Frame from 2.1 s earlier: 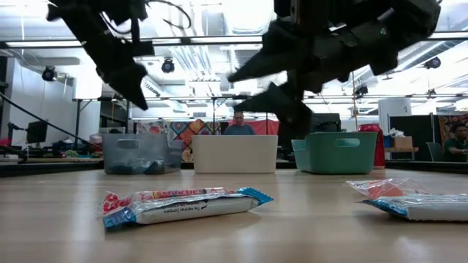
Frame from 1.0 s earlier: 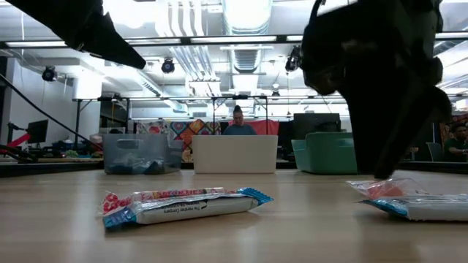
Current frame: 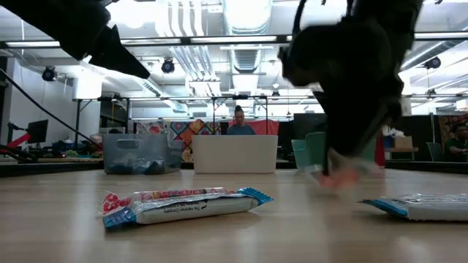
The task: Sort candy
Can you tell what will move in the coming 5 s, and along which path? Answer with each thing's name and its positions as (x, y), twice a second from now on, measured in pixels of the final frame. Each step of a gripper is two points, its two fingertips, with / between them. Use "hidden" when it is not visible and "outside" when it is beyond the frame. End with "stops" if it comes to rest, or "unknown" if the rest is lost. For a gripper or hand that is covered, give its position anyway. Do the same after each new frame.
red candy in clear wrapper: (340, 176) (321, 122) hidden hidden hidden hidden hidden hidden hidden hidden hidden
Smarties candy roll: (168, 197) (168, 197) (168, 197) (168, 197) (168, 197) (168, 197) (168, 197) (180, 178) (199, 145) (218, 113) (217, 102)
robot's left gripper: (145, 74)/(147, 75) (132, 81)/(127, 75) (140, 83)/(137, 75) (145, 102)/(139, 92) (163, 161)/(153, 161) (175, 160)/(159, 158) (178, 159)/(164, 156) (181, 189)/(169, 191) (170, 206)/(168, 207) (191, 146)/(191, 147) (211, 98)/(211, 98)
robot's right gripper: (332, 173)/(332, 173) (301, 95)/(302, 95) (324, 122)/(325, 122) (324, 119)/(328, 118) (313, 96)/(316, 97) (319, 89)/(323, 91) (320, 89)/(323, 91) (320, 89)/(323, 91) (320, 89)/(324, 91) (318, 88)/(322, 90) (307, 100)/(312, 102)

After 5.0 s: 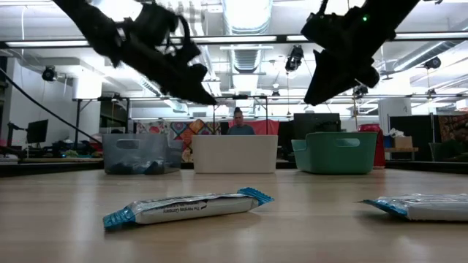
white and blue Hershey bar: (429, 207) (429, 207) (429, 207) (429, 207) (429, 207) (429, 207) (429, 207) (429, 207) (429, 207) (422, 194) (398, 143)
robot's left gripper: (212, 101)/(212, 101) (208, 119)/(213, 117) (221, 93)/(222, 87) (189, 37)/(175, 23) outside outside outside outside (153, 8)/outside (154, 6)/outside (161, 3)/outside
robot's right gripper: (308, 101)/(312, 103) (310, 104)/(314, 106) (348, 88)/(345, 94) (405, 118)/(393, 123) (464, 94)/(438, 106) (429, 97)/(409, 106) (442, 94)/(419, 104) outside (445, 102)/(434, 105) outside/(444, 147) outside/(454, 249)

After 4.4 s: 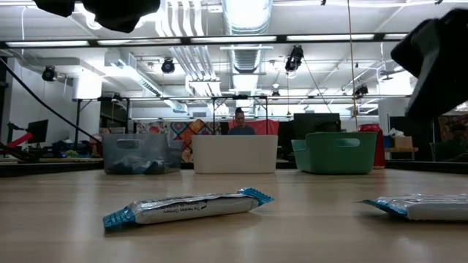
white and blue Hershey bar: (429, 207) (404, 157) (380, 106) hidden hidden hidden (156, 79) (150, 109) hidden hidden hidden
robot's left gripper: (154, 7)/outside (160, 3)/outside outside outside outside outside (186, 34)/(186, 34) (136, 112)/(136, 112) (141, 118)/(143, 121) (147, 85)/(148, 85) (104, 51)/(98, 45)
robot's right gripper: outside/(421, 116) outside/(451, 230) (467, 209)/(447, 203) outside outside outside outside/(246, 3) (245, 2)/(254, 10) (234, 4)/(241, 14) (240, 45)/(235, 58) (176, 114)/(184, 124)

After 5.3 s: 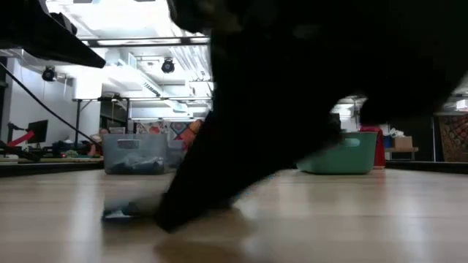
white and blue Hershey bar: (186, 196) (163, 167) (140, 139) (127, 66) (126, 58) (142, 72) (148, 99) (137, 140) hidden hidden hidden
robot's left gripper: (103, 62)/(97, 58) (100, 71)/(93, 68) (99, 37)/(74, 24) (108, 61)/(91, 51) (110, 57)/(107, 55) (130, 49)/(130, 49) (136, 98)/(136, 98) (134, 126)/(138, 126) (145, 89)/(144, 86) (115, 74)/(110, 71) (98, 61)/(90, 57)
robot's right gripper: (178, 213)/(190, 193) (187, 207)/(190, 204) (147, 159)/(147, 159) (121, 76)/(122, 77) (118, 64)/(120, 66) (152, 43)/(161, 50) (201, 34)/(211, 40) (205, 57)/(214, 60) (237, 102)/(240, 99) (294, 81)/(293, 82) (338, 64)/(335, 67)

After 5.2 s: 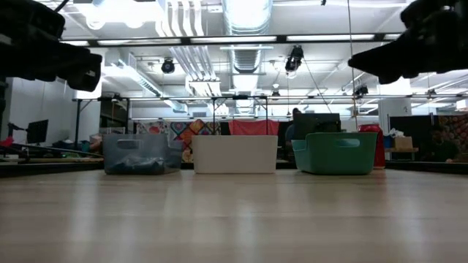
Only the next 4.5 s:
robot's left gripper: (98, 61)/(90, 57) (88, 52)/(78, 49) (91, 65)/(81, 62) (92, 70)/(82, 64) (92, 73)/(83, 68) stops
robot's right gripper: (351, 59)/(347, 63) (367, 41)/(363, 44) (371, 53)/(369, 53) (371, 64)/(370, 64) stops

